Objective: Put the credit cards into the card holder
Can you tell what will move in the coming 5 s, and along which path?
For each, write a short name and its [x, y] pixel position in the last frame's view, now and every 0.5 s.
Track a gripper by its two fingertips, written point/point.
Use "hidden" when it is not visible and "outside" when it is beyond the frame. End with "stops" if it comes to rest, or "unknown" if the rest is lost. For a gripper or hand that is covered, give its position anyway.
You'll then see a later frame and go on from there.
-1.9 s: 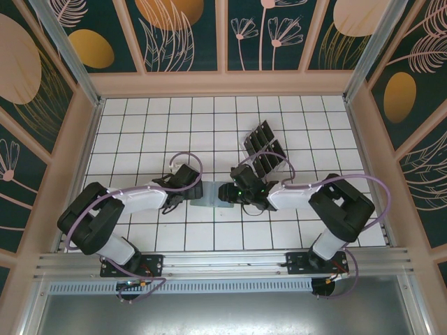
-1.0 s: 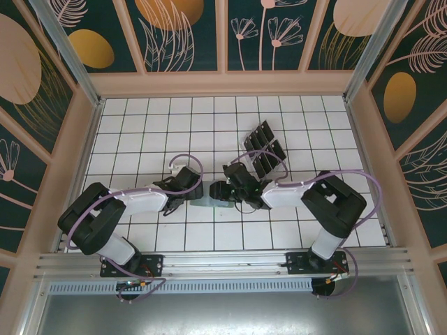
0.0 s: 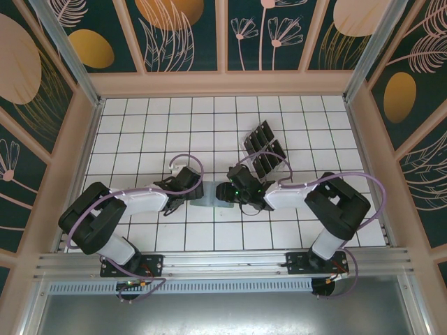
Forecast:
robot's left gripper: [173, 188]/[196, 186] [173, 188]/[196, 186] [173, 188]/[196, 186] [173, 188]/[196, 185] [174, 188]/[197, 185] [171, 184]/[194, 178] [167, 184]/[190, 175] [161, 183]/[183, 174] [156, 180]/[178, 169] [166, 185]/[190, 179] [167, 188]/[191, 185]
robot's right gripper: [219, 192]/[227, 193] [220, 189]/[228, 190] [218, 191]/[226, 192] [212, 190]/[220, 191] [210, 190]/[218, 191] [208, 189]/[216, 190] [198, 187]/[206, 187] [183, 182]/[191, 182] [177, 167]/[184, 167] [214, 181]/[223, 181] [218, 188]/[226, 187]

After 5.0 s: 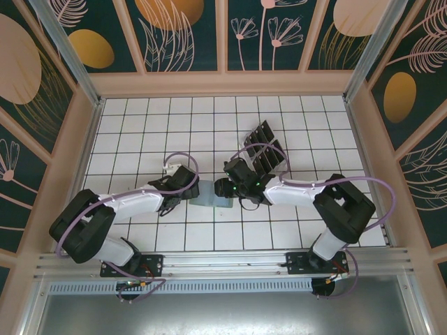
robot's left gripper: [167, 188]/[191, 185] [168, 187]/[192, 184] [172, 175]/[196, 171] [167, 165]/[192, 161] [166, 166]/[191, 162] [167, 168]/[192, 163] [167, 168]/[192, 164] [168, 168]/[193, 164] stops
robot's right gripper: [218, 187]/[226, 187] [218, 188]/[227, 187] [238, 156]/[247, 156] [255, 159]/[263, 158] [257, 163]/[263, 161] [257, 163]/[262, 162] [258, 166]/[263, 165] [259, 166]/[262, 166] [257, 167]/[260, 166] [256, 164]/[256, 164] [257, 164]/[257, 164]

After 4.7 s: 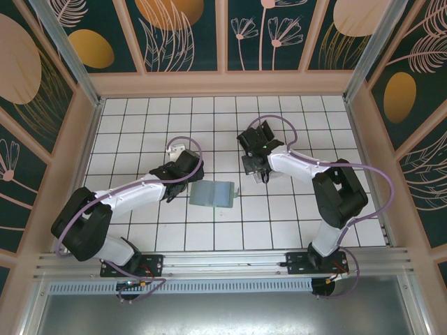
robot's right gripper: [256, 164]/[256, 164] [257, 164]/[257, 164] [256, 165]/[260, 164] [256, 165]/[259, 165] [256, 166]/[258, 165] [256, 166]/[258, 166] [257, 167]/[257, 167] [255, 160]/[255, 160] [227, 166]/[227, 166] [215, 194]/[215, 194] [221, 195]/[221, 195]

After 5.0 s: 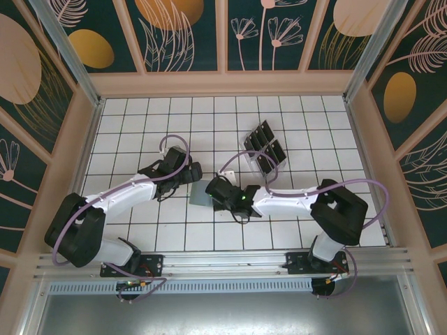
black credit card: hidden hidden hidden hidden [213, 193] [215, 196] [226, 198] [223, 189] [220, 186] [220, 189] [219, 191]
robot's left gripper: [172, 175]/[195, 170] [172, 177]/[196, 173] [170, 175]/[194, 171] [166, 173]/[190, 168] [167, 166]/[191, 162] [166, 158]/[191, 154] [170, 178]/[193, 174] [166, 182]/[191, 181] [171, 183]/[195, 183] [172, 185]/[196, 186] [170, 186]/[194, 188]
robot's right gripper: [222, 195]/[222, 195] [222, 190]/[222, 190] [223, 188]/[223, 188] [222, 191]/[222, 191] [216, 191]/[216, 191] [216, 195]/[216, 195] [228, 196]/[228, 196] [226, 185]/[226, 185] [224, 185]/[224, 185] [222, 188]/[222, 188] [223, 190]/[223, 190]

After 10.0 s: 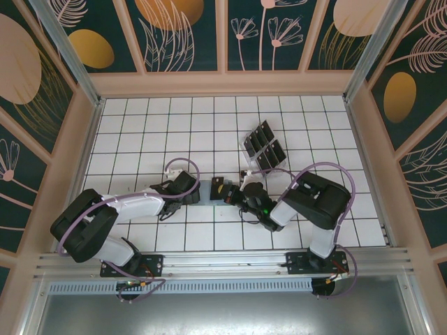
robot's right gripper: [221, 187]/[221, 187] [219, 188]/[219, 188] [219, 187]/[219, 187] [221, 188]/[221, 188] [221, 189]/[221, 189] [219, 189]/[219, 189] [219, 189]/[219, 189] [219, 190]/[219, 190] [216, 190]/[216, 190] [214, 189]/[215, 190] [209, 185]/[214, 189]

